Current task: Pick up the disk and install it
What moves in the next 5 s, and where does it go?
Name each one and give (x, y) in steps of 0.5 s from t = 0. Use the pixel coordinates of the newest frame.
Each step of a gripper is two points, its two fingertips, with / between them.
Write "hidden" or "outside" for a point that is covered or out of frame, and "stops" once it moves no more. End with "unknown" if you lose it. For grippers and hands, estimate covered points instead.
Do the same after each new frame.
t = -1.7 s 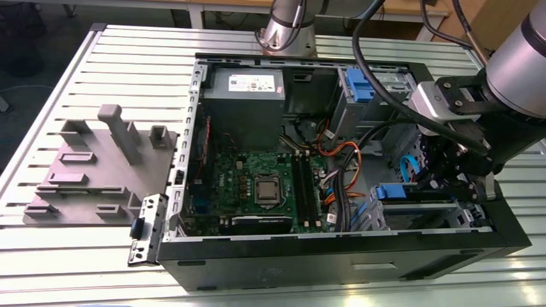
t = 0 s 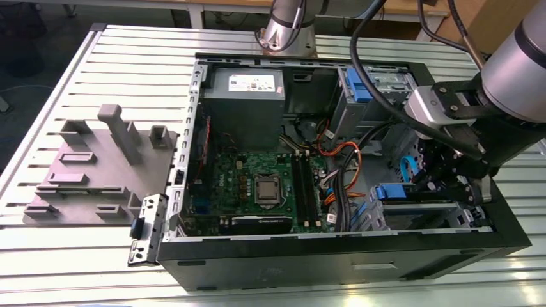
black robot gripper: (412, 182)/(414, 189) (412, 182)/(413, 190) (411, 182)/(413, 190) (412, 182)/(413, 190) (415, 179)/(417, 187) (419, 176)/(421, 184) (421, 173)/(423, 182) (416, 174)/(419, 184) stops

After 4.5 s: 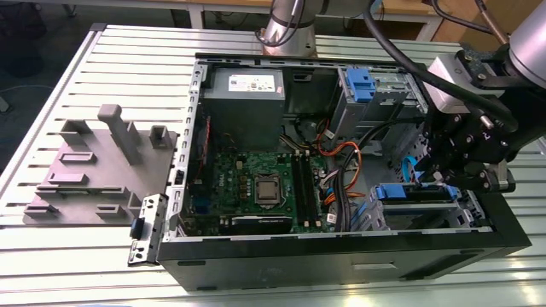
black robot gripper: (416, 171)/(419, 181) (416, 171)/(419, 181) (416, 171)/(419, 181) (416, 171)/(419, 181) (417, 170)/(419, 180) (417, 170)/(420, 180) (418, 169)/(420, 180) (419, 169)/(422, 179) (424, 169)/(426, 179) (427, 169)/(430, 179) (429, 169)/(432, 179)

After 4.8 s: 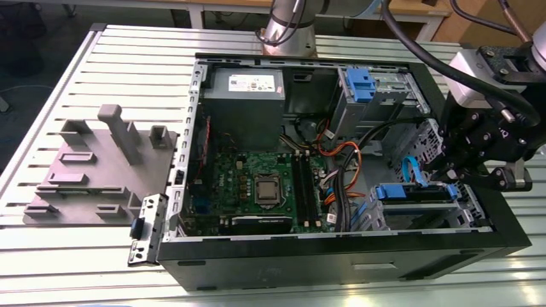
black robot gripper: (429, 169)/(432, 179) (429, 169)/(432, 179) (432, 169)/(435, 179) (434, 169)/(436, 179) (434, 168)/(437, 178) (435, 168)/(437, 178) (435, 167)/(438, 177) (436, 167)/(438, 177) (436, 166)/(438, 177) (440, 167)/(442, 177) (443, 168)/(445, 178)

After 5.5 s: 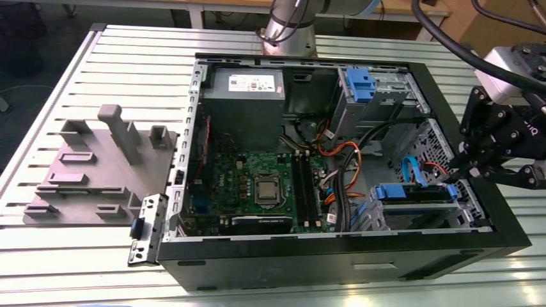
black robot gripper: (447, 169)/(449, 179) (446, 170)/(448, 180) (445, 169)/(447, 179) (444, 169)/(446, 179) (443, 168)/(445, 178) (442, 165)/(446, 180) (441, 160)/(449, 182) (440, 154)/(453, 186) stops

